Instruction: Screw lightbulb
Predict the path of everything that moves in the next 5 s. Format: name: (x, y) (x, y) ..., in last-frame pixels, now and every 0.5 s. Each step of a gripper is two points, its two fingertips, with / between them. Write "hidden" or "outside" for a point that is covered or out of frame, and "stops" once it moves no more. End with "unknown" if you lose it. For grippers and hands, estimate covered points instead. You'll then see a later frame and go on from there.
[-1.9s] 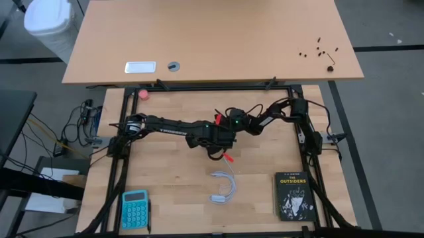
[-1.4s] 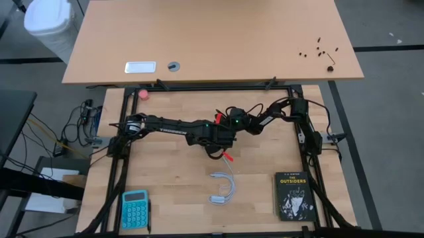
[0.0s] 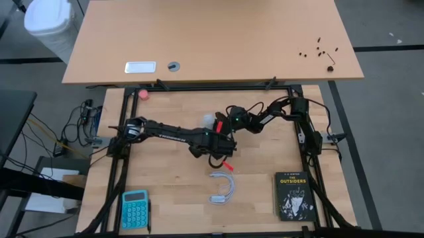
white light bulb: (209, 122) (205, 122) (193, 109) (188, 103) stops
robot's left gripper: (217, 132)/(206, 141) (216, 140)/(207, 152) (209, 143)/(202, 156) (203, 142)/(198, 157) (223, 150)/(222, 166) (253, 154)/(256, 170) (262, 150)/(264, 168) (243, 150)/(245, 165) (205, 131)/(210, 142) (191, 120)/(198, 127) (180, 106)/(188, 108)
robot's right gripper: (206, 136)/(205, 130) (206, 136)/(205, 129) (206, 136)/(205, 130) (208, 137)/(207, 130) (212, 138)/(211, 130) (222, 132)/(220, 123) (230, 120)/(230, 111) (237, 124)/(236, 114) (231, 118)/(232, 108) (213, 108)/(216, 99) (211, 108)/(214, 99)

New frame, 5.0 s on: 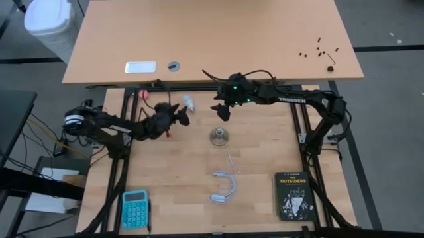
white light bulb: (188, 103) (189, 103) (187, 103) (187, 114) (191, 121) (197, 127) (202, 132) (204, 134) (204, 134) (203, 134) (197, 136)
robot's left gripper: (180, 105)/(188, 107) (177, 92)/(185, 92) (183, 88)/(191, 88) (186, 100)/(193, 102) (192, 108)/(200, 110) (202, 118)/(208, 122) (210, 120)/(215, 125) (211, 123)/(217, 130) (201, 133)/(208, 140) (190, 136)/(198, 142) (183, 139)/(191, 145)
robot's right gripper: (211, 109)/(214, 100) (211, 119)/(213, 109) (210, 128)/(211, 118) (212, 130)/(212, 120) (216, 133)/(216, 122) (220, 137)/(220, 126) (220, 135)/(219, 125) (220, 126)/(218, 116) (218, 133)/(215, 123) (212, 135)/(207, 125) (210, 135)/(205, 124)

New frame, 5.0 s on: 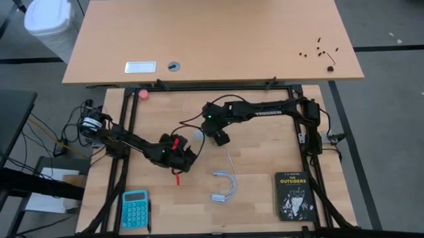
white light bulb: (197, 136) (194, 133) (191, 130) (187, 128) (187, 133) (192, 131) (205, 125) (211, 124) (214, 126) (217, 127) (220, 128)
robot's left gripper: (183, 139)/(191, 145) (177, 141)/(186, 147) (172, 143)/(181, 148) (173, 143)/(182, 149) (174, 143)/(182, 149) (174, 143)/(182, 149) (185, 140)/(194, 147) (193, 133)/(201, 140) (201, 127)/(208, 135) (208, 130)/(211, 140) (213, 125)/(217, 135)
robot's right gripper: (210, 135)/(205, 124) (202, 135)/(197, 124) (196, 134)/(192, 124) (193, 134)/(190, 128) (194, 138)/(192, 132) (200, 135)/(198, 131) (211, 131)/(210, 126) (213, 129)/(213, 124) (216, 132)/(216, 127) (219, 133)/(219, 128) (222, 134)/(222, 128)

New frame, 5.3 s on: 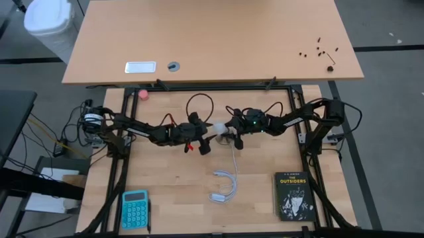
robot's left gripper: (213, 125)/(217, 135) (216, 120)/(220, 131) (220, 117)/(223, 128) (198, 123)/(204, 133) (185, 131)/(188, 141) (180, 128)/(181, 138) (181, 133)/(181, 144) (176, 130)/(176, 141) (193, 123)/(192, 135) (214, 118)/(212, 130) (221, 115)/(218, 126)
robot's right gripper: (221, 135)/(222, 127) (222, 134)/(222, 125) (221, 132)/(221, 123) (224, 126)/(225, 120) (222, 132)/(222, 123) (222, 136)/(221, 126) (222, 135)/(221, 126) (222, 135)/(221, 126) (225, 130)/(226, 121) (226, 129)/(227, 120) (227, 127)/(229, 118)

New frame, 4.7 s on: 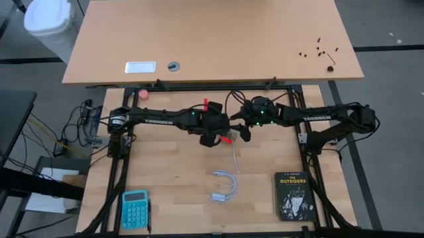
robot's left gripper: (219, 116)/(216, 128) (224, 115)/(222, 127) (224, 123)/(219, 134) (224, 120)/(220, 130) (230, 123)/(225, 134) (233, 120)/(228, 131) (233, 123)/(228, 134) stops
robot's right gripper: (229, 127)/(230, 118) (229, 127)/(231, 118) (230, 128)/(232, 119) (228, 130)/(230, 122) (230, 129)/(232, 121) (232, 131)/(234, 123) (234, 130)/(236, 123) (235, 131)/(237, 124) (235, 134)/(237, 127) (239, 122)/(243, 116) (230, 128)/(234, 123)

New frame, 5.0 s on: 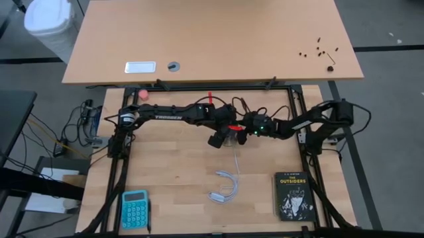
round lamp socket base: (229, 137) (227, 136) (225, 136) (217, 134) (212, 132) stops
robot's left gripper: (233, 125)/(228, 136) (232, 127)/(227, 138) (232, 127)/(227, 138) (229, 124)/(225, 135) (226, 117)/(224, 129) (223, 119)/(222, 130) (225, 114)/(225, 126) (229, 100)/(231, 114) (220, 103)/(222, 117) (213, 109)/(216, 122) (212, 108)/(215, 119)
robot's right gripper: (231, 128)/(235, 122) (229, 131)/(233, 125) (227, 134)/(230, 127) (229, 134)/(231, 127) (230, 133)/(232, 127) (230, 134)/(232, 127) (227, 129)/(229, 122) (238, 127)/(240, 119) (240, 132)/(242, 124) (237, 130)/(239, 123) (231, 131)/(233, 125)

